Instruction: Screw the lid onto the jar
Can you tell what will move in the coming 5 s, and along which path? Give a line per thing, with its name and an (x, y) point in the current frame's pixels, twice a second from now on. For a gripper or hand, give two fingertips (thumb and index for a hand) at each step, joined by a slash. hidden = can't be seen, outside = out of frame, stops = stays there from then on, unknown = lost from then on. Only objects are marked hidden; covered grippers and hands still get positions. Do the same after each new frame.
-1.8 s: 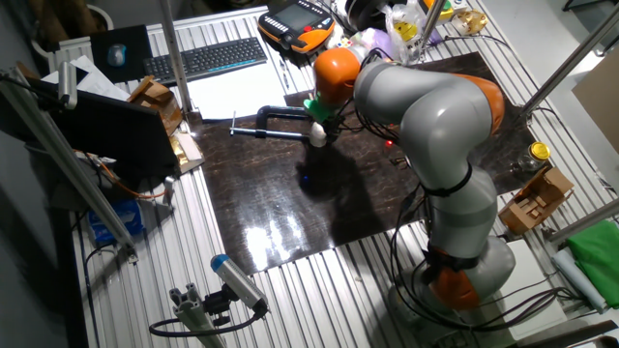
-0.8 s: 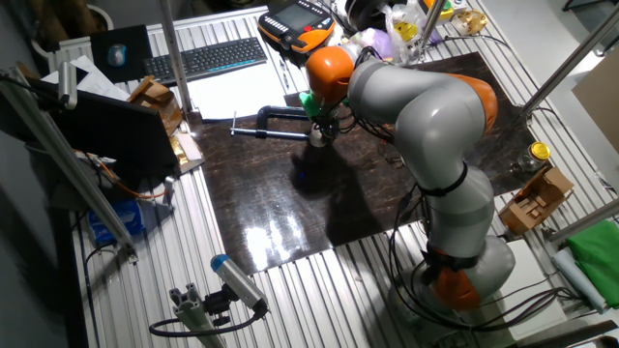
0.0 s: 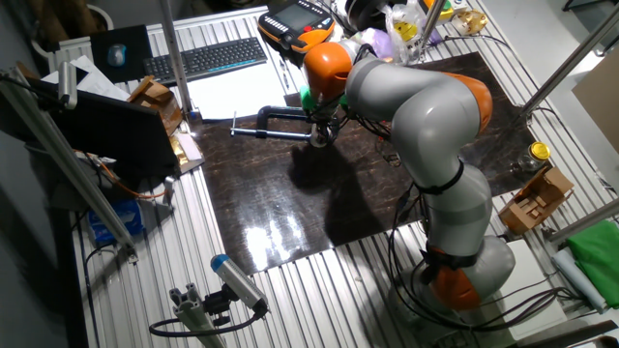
gripper: (316, 123)/(319, 140) (317, 123)/(318, 140) (317, 120)/(318, 142) (316, 119)/(321, 141) (314, 120)/(324, 140) (313, 120)/(326, 138) (312, 122)/(329, 139) (311, 123)/(330, 137) stops

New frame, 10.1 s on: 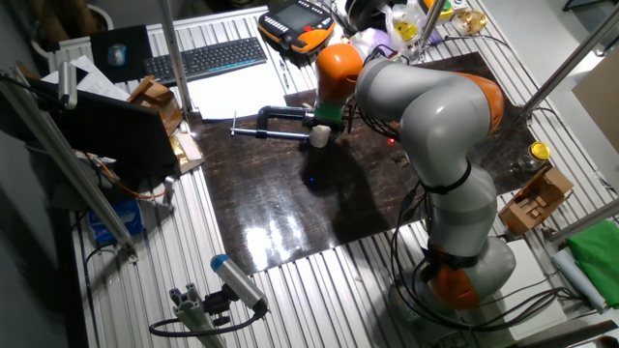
human hand: outside outside outside outside outside outside outside outside (224, 21)/(221, 27) (231, 26)/(229, 33) (241, 35)/(243, 43)
gripper: (310, 130)/(329, 134) (310, 129)/(329, 135) (310, 128)/(328, 136) (311, 127)/(328, 137) (309, 126)/(330, 137) (311, 121)/(332, 133) (317, 117)/(337, 125) (327, 120)/(337, 122) (338, 119)/(338, 119) stops

